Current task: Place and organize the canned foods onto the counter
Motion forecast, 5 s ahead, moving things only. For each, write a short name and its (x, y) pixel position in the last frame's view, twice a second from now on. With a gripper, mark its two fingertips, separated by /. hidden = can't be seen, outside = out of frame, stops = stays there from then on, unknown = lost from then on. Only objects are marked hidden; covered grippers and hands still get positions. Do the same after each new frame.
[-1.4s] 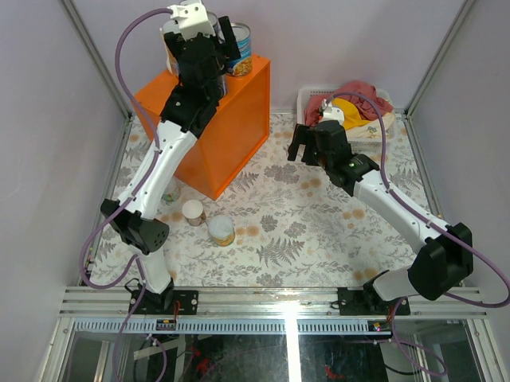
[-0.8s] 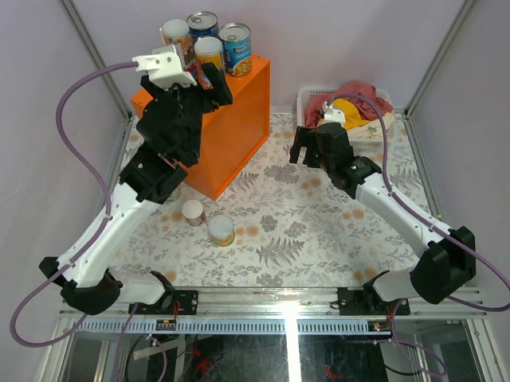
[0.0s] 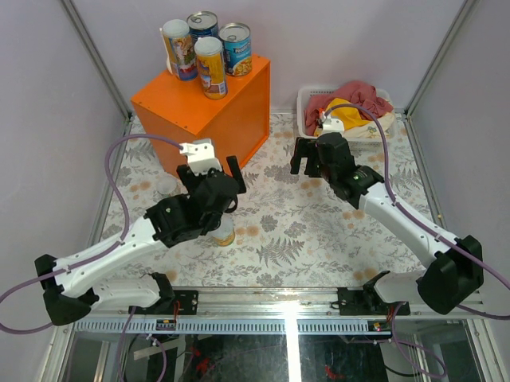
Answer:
robot's left gripper: (208, 175)/(237, 170) (200, 211)/(226, 200) (195, 229)/(216, 211) (192, 239)/(211, 217) (191, 231)/(211, 211) (191, 227)/(211, 208) (187, 226)/(207, 207) (184, 223)/(203, 205) (188, 217)/(201, 206) stops

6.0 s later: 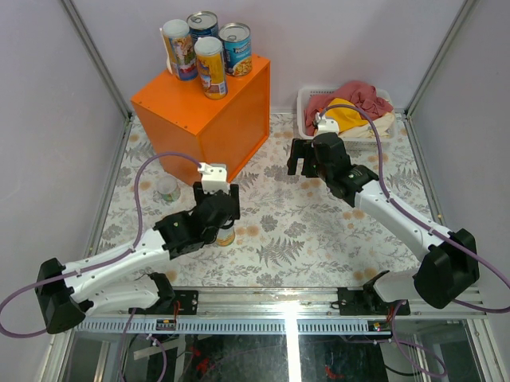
small white-lidded can with colorful label: hidden hidden (250, 147) (223, 113) (192, 98) (172, 94) (169, 90) hidden hidden hidden hidden
robot's left gripper: (217, 197)/(236, 199) (240, 174)/(259, 180) (240, 138)/(261, 143) (210, 101)/(232, 100) (178, 93)/(200, 89) (153, 93)/(173, 86) (156, 88)/(175, 80) (152, 85)/(171, 78) stops

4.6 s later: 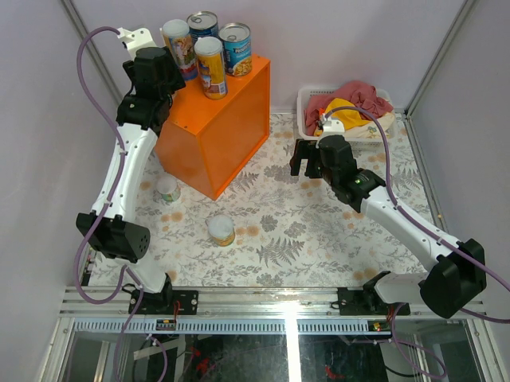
robot's left gripper: (148, 82)/(167, 74) (149, 90)/(172, 80) (148, 94)/(173, 83) (142, 95)/(168, 83) (141, 112)/(168, 99) (140, 165)/(161, 145) (156, 201)/(163, 171) (163, 207)/(157, 179) (167, 207)/(154, 184) (165, 202)/(151, 181) (168, 200)/(154, 180)

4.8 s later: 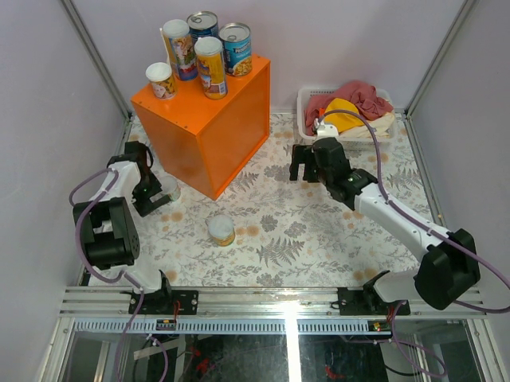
small white-lidded can with green label: (168, 189) (168, 188) (167, 187) (167, 187) (168, 189) (170, 193) (183, 201) (212, 203) (246, 203) (263, 209) (279, 215)
robot's left gripper: (166, 202)/(152, 182) (170, 196)/(158, 177) (171, 194)/(162, 176) (170, 193)/(163, 178) (168, 197)/(166, 179) (171, 201)/(171, 181) (177, 214)/(183, 194) (209, 209)/(222, 193) (244, 204)/(263, 196) (264, 209)/(284, 211) (274, 212)/(291, 219)
robot's right gripper: (291, 168)/(316, 168) (289, 167)/(315, 166) (287, 165)/(312, 164) (286, 164)/(312, 163) (286, 163)/(312, 163) (287, 162)/(313, 162) (288, 160)/(314, 161) (291, 162)/(317, 163) (315, 154)/(340, 161) (326, 154)/(352, 163) (339, 156)/(363, 169)

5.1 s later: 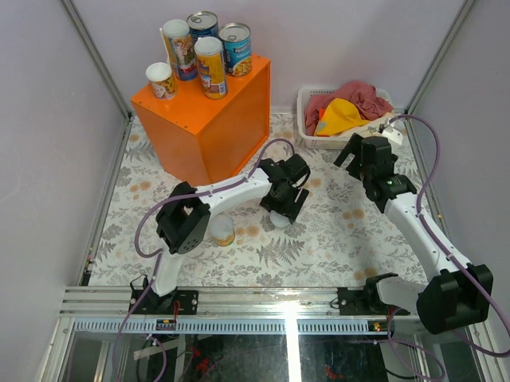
robot's left gripper: (274, 213)/(291, 220) (277, 213)/(293, 221) (278, 208)/(297, 218) (265, 207)/(286, 215) (267, 212)/(288, 222) (270, 213)/(290, 225) (274, 212)/(294, 226) (276, 210)/(295, 221) (278, 204)/(295, 211) (281, 162)/(302, 167) (219, 102)/(243, 97)

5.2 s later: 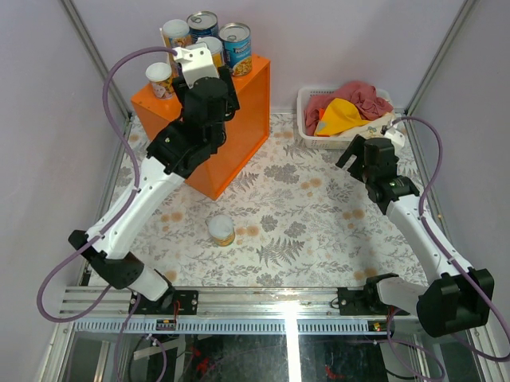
robot's left gripper: (196, 92)/(219, 86) (174, 93)/(196, 85) (176, 88)/(198, 82) (176, 88)/(198, 82) (174, 88)/(203, 80) (175, 91)/(197, 84) (163, 90)/(184, 82) (157, 87)/(178, 79) (159, 85)/(181, 76) (161, 94)/(187, 84) (152, 93)/(180, 80)

